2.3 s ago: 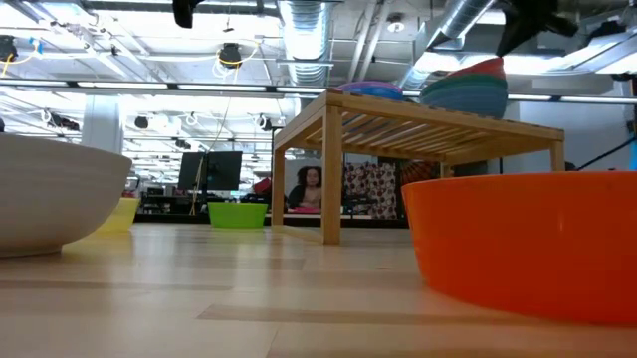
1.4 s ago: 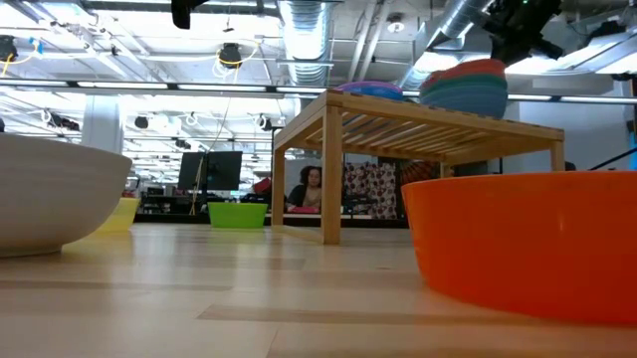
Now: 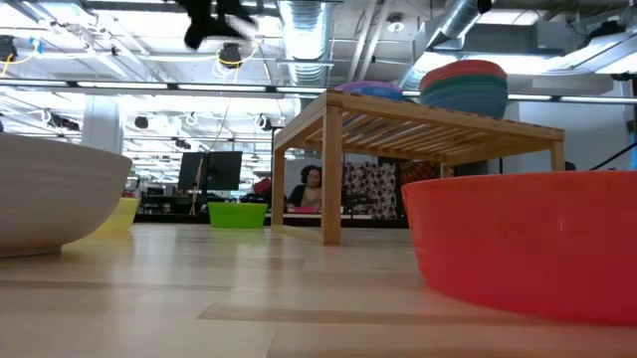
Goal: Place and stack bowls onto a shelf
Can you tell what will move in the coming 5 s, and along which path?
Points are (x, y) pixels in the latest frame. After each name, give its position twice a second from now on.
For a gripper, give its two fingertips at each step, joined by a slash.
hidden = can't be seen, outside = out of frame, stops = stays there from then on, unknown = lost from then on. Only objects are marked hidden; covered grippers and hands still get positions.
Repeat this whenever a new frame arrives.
lime green bowl: (238, 215) (238, 215) (238, 215) (223, 215) (212, 200) (253, 115) (311, 55) (354, 60) (364, 73) (366, 87) (366, 88)
robot's left gripper: (250, 45)/(257, 34) (232, 168)/(235, 165) (222, 204)/(223, 205) (222, 204)/(222, 205) (217, 189)/(217, 189) (230, 117)/(230, 117) (313, 7)/(313, 7) (349, 49)/(349, 49) (350, 60)/(349, 60) (355, 54)/(352, 55) outside
robot's right gripper: outside outside outside stops

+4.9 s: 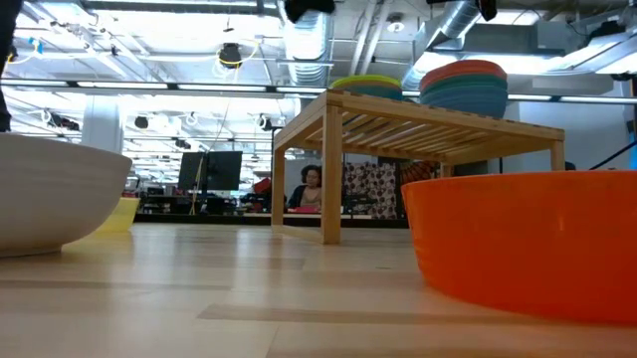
white bowl: (20, 194) (20, 194) (20, 194) (20, 194) (20, 194) (20, 193) (60, 137) (184, 49) (292, 32) (331, 33) (354, 19)
robot's left gripper: (330, 7)/(330, 5) outside outside (198, 9)/outside (94, 102)/(75, 75) (76, 171)/(54, 158) (73, 182)/(71, 181) (215, 52)/(215, 52) (273, 62)/(273, 62) (296, 44)/(296, 44) (313, 26)/(313, 26)
robot's right gripper: outside/(428, 0) outside outside outside outside outside/(424, 1) outside outside outside/(392, 13) outside/(382, 27) (379, 27)/(385, 36)

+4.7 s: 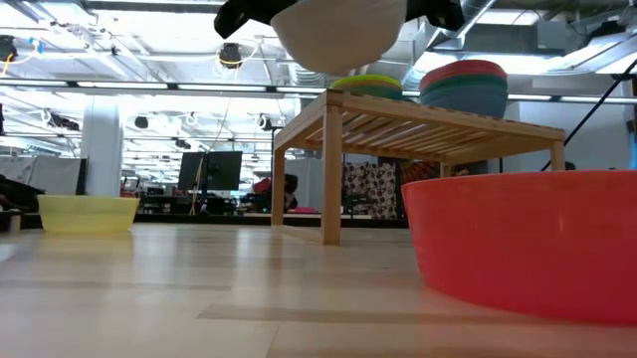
white bowl: (338, 26) (365, 14) (391, 2) (413, 17) (435, 39) (456, 61) (467, 76) stops
robot's left gripper: (308, 32)/(308, 31) (321, 11)/(323, 9) outside outside outside outside outside outside outside outside outside
robot's right gripper: (368, 7)/(382, 32) (386, 40)/(387, 41) (408, 14)/(408, 15) (455, 4)/(455, 4) (486, 52)/(486, 52) (476, 71)/(477, 71) (481, 71)/(486, 72) (482, 62)/(489, 64) (480, 26)/(488, 31) (474, 49)/(474, 49) (472, 59)/(472, 59)

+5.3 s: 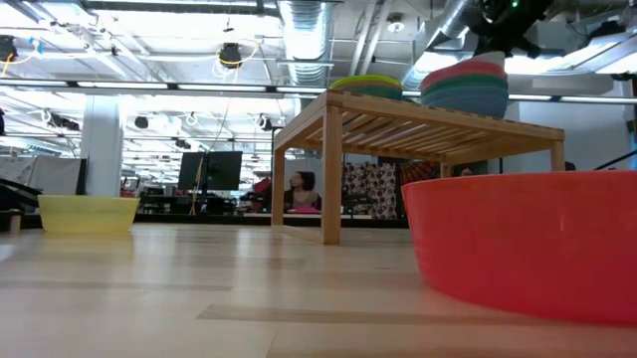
yellow bowl: (89, 214) (89, 214) (89, 214) (89, 214) (89, 214) (89, 214) (89, 214) (113, 197) (245, 52) (349, 45) (359, 60)
robot's left gripper: outside outside outside outside outside (127, 147)/(132, 140) (85, 199)/(90, 202) (119, 178)/(119, 178) (244, 33)/(244, 33) (338, 36)/(338, 36) (347, 56)/(347, 56)
robot's right gripper: (467, 70)/(467, 70) (472, 78)/(472, 78) (462, 70)/(462, 70) outside outside outside outside outside outside outside outside

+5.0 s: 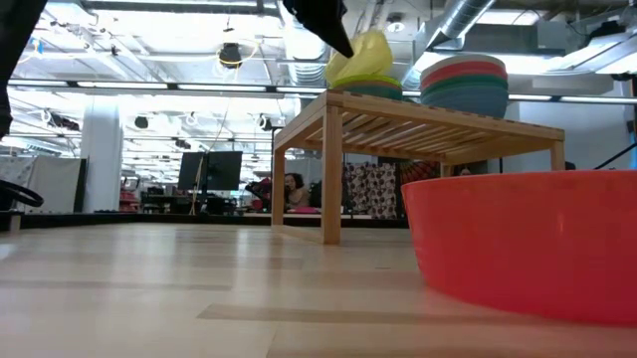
yellow bowl: (359, 60) (362, 71) (364, 81) stops
red-orange bowl: (557, 246) (557, 246) (557, 246) (557, 246) (557, 246) (557, 246) (557, 246) (542, 248) (439, 88) (375, 14) (365, 45)
robot's left gripper: (347, 56)/(347, 56) (347, 50)/(345, 47) outside outside outside outside outside outside outside outside outside
robot's right gripper: outside outside outside outside outside outside/(501, 17) (591, 151)/(584, 176) (552, 220)/(558, 236) (476, 77)/(476, 77) outside (396, 52)/(396, 52)

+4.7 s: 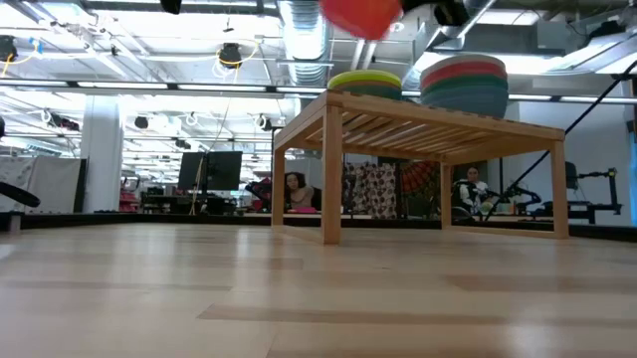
red-orange bowl: (360, 8) (365, 55) (365, 80) stops
robot's left gripper: outside outside outside outside outside outside outside outside outside outside (241, 10)/(241, 9)
robot's right gripper: (392, 16)/(392, 16) (400, 61)/(400, 61) (396, 60)/(403, 67) (408, 35)/(416, 48) outside/(427, 14) outside/(417, 2) outside/(418, 2) outside/(420, 7) stops

